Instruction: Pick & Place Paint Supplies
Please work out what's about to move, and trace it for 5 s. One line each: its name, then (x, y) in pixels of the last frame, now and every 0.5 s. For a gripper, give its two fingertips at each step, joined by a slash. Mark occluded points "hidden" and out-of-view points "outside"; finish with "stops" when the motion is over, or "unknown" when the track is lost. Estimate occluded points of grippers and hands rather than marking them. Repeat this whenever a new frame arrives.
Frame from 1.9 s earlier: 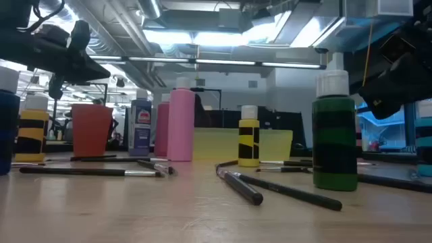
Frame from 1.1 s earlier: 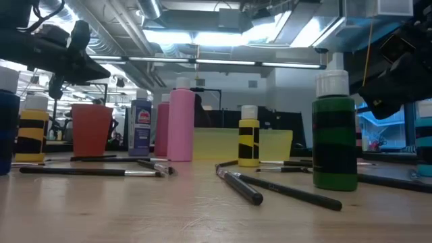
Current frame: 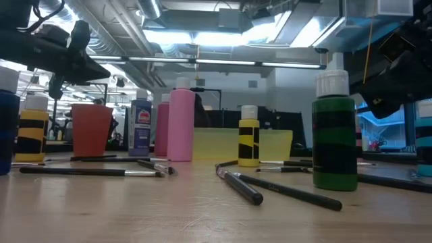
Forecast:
robot's left gripper: (110, 76)/(110, 75) (110, 76)/(110, 75) (109, 75)/(110, 75) (110, 73)/(110, 73) (113, 48)/(113, 47) outside outside outside outside outside outside
robot's right gripper: (360, 90)/(360, 90) (355, 43)/(355, 43) outside outside outside outside outside outside (323, 1)/(337, 5) (304, 45)/(316, 49) (320, 71)/(333, 74)

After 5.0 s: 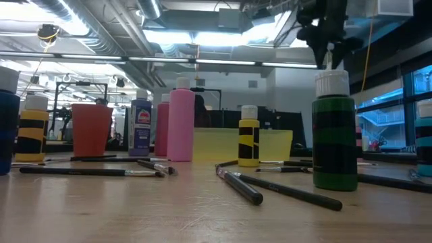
gray paint bottle: hidden hidden hidden hidden hidden hidden hidden hidden hidden (319, 103) (302, 96)
robot's right gripper: (320, 71)/(333, 74) (326, 92)/(340, 93) (323, 99)/(336, 101) (321, 103)/(335, 105) (325, 104)/(336, 105) (323, 103)/(335, 105) (324, 104)/(336, 105) (325, 109)/(334, 109) (326, 109)/(333, 109) (322, 93)/(328, 94) (303, 67)/(308, 69)

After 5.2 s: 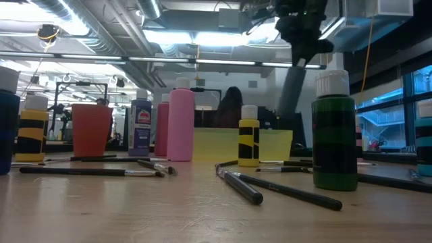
gray paint bottle: (292, 90) (273, 103) (276, 113) (279, 118) (281, 121) (281, 128) (280, 131) stops
yellow plastic bin: (240, 144) (240, 144) (242, 144) (247, 145) (252, 145) stops
robot's right gripper: (292, 68)/(298, 71) (275, 80)/(280, 82) (275, 92)/(280, 93) (281, 94)/(286, 94) (280, 98)/(285, 98) (279, 105)/(284, 106) (277, 109)/(283, 110) (274, 110)/(282, 111) (267, 82)/(278, 85) (257, 3)/(260, 24) outside

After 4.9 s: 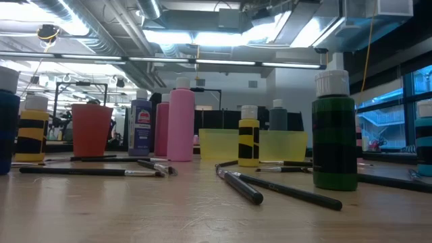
robot's left gripper: outside outside outside outside (155, 22)/outside (147, 88)/(140, 78) (125, 144)/(108, 146) (152, 152)/(142, 151) (167, 152)/(160, 151) (161, 172)/(152, 176) (161, 176)/(153, 181)

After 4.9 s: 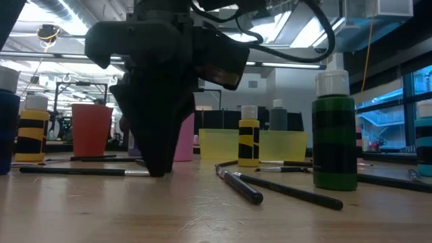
black paintbrush: (91, 172) (91, 172) (91, 172) (91, 172) (91, 172) (91, 172) (90, 172) (96, 156) (134, 83) (144, 25) (128, 11)
robot's left gripper: (162, 176)/(154, 181) (154, 176)/(145, 181) (156, 176)/(147, 181) (159, 179)/(150, 184) (151, 189)/(144, 194) (149, 191)/(146, 193) (150, 191)/(149, 192) (157, 172)/(157, 172) (192, 76)/(192, 76) outside outside

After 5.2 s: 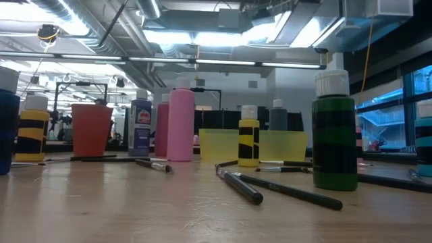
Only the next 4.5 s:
black paintbrush: (118, 15) (110, 44) (105, 66) (104, 80) (102, 92) (99, 113) (97, 130) stops
robot's left gripper: outside (116, 24)/(116, 24) (111, 46)/(111, 46) (112, 59)/(112, 59) (111, 63)/(111, 63) (108, 63)/(113, 62) (111, 47)/(120, 44) (137, 26)/(141, 20) (146, 49)/(151, 43) (137, 67)/(143, 64)

